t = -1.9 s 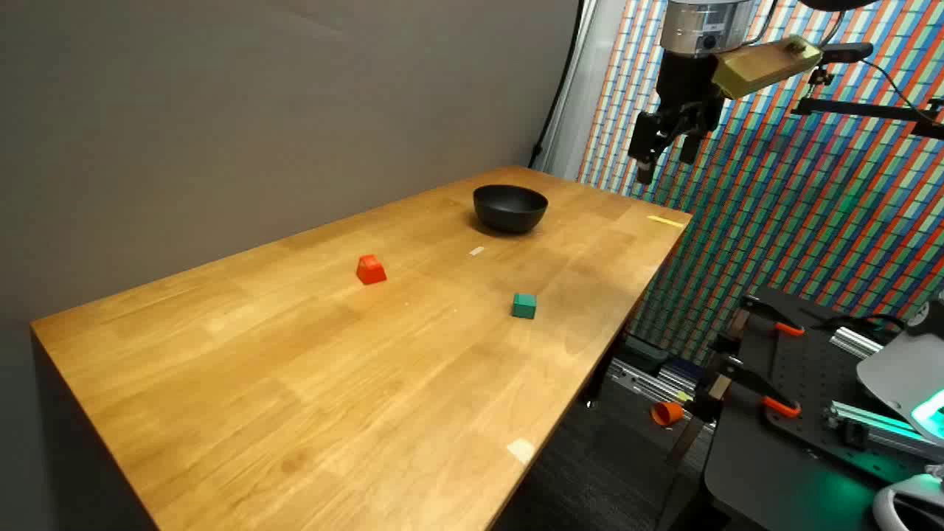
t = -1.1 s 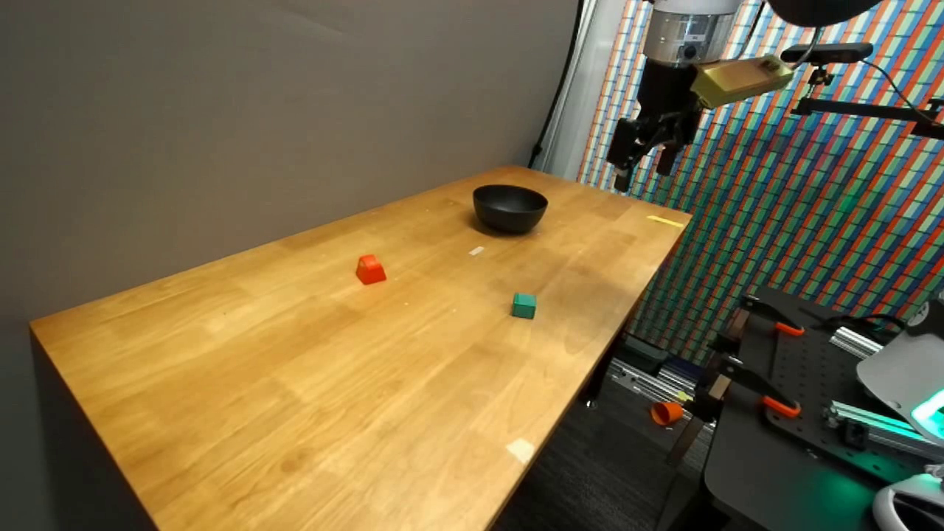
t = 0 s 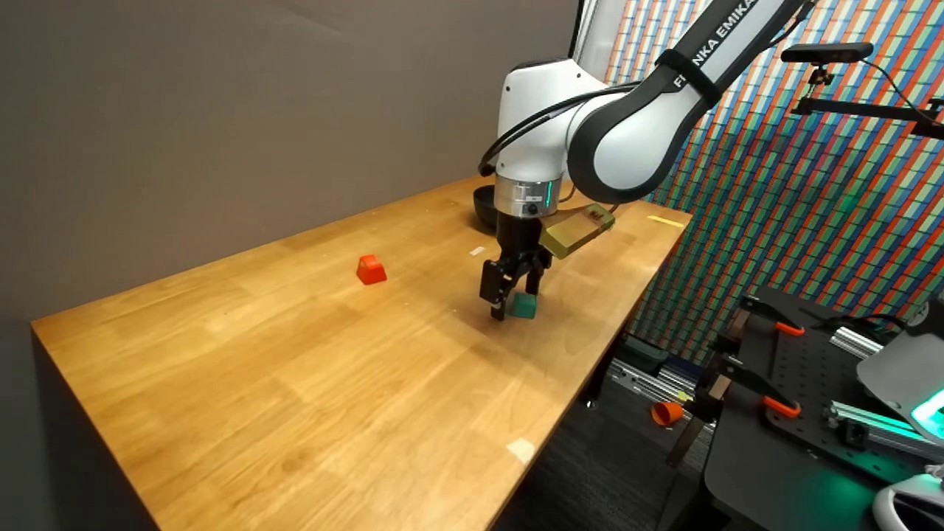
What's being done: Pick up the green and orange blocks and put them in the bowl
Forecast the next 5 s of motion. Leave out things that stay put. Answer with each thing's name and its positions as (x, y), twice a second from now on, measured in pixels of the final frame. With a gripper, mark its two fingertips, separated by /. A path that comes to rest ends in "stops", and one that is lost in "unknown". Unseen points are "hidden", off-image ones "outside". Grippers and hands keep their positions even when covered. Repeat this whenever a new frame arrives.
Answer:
green block: (524, 305) (524, 305) (524, 305) (526, 282) (525, 240) (517, 193) (513, 193) hidden hidden hidden hidden
black bowl: (510, 208) (510, 208) (510, 208) (510, 208) (510, 208) (510, 208) (510, 208) (499, 214) (485, 221) stops
gripper: (529, 295)/(498, 318) (528, 302)/(501, 321) (538, 307)/(510, 326) (530, 297)/(514, 313) (536, 232)/(519, 248) (528, 181)/(509, 196) (528, 188)/(510, 200) (520, 193)/(488, 210) (467, 205)/(426, 218) (436, 228)/(394, 239) (412, 258)/(369, 267)

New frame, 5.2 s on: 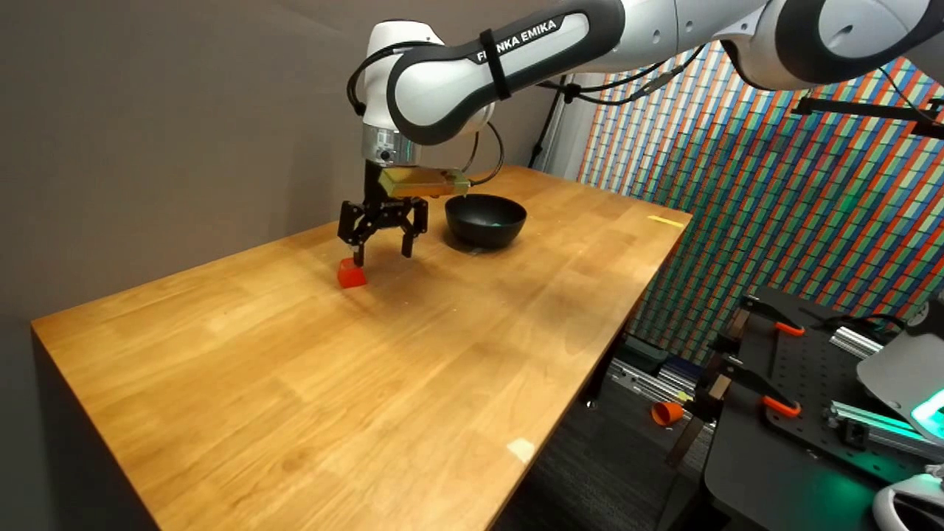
orange block: (351, 273) (351, 273) (354, 272) (358, 270) (369, 258) (393, 223) (444, 170) (472, 180) (479, 226) stops
gripper: (405, 256)/(360, 264) (384, 250)/(336, 254) (388, 271)/(341, 280) (376, 274)/(348, 283) (378, 260)/(357, 269) (401, 220)/(383, 229) (452, 158)/(434, 168) (506, 154)/(485, 170) (520, 157)/(479, 182) (521, 152)/(474, 171) (559, 141)/(510, 151)

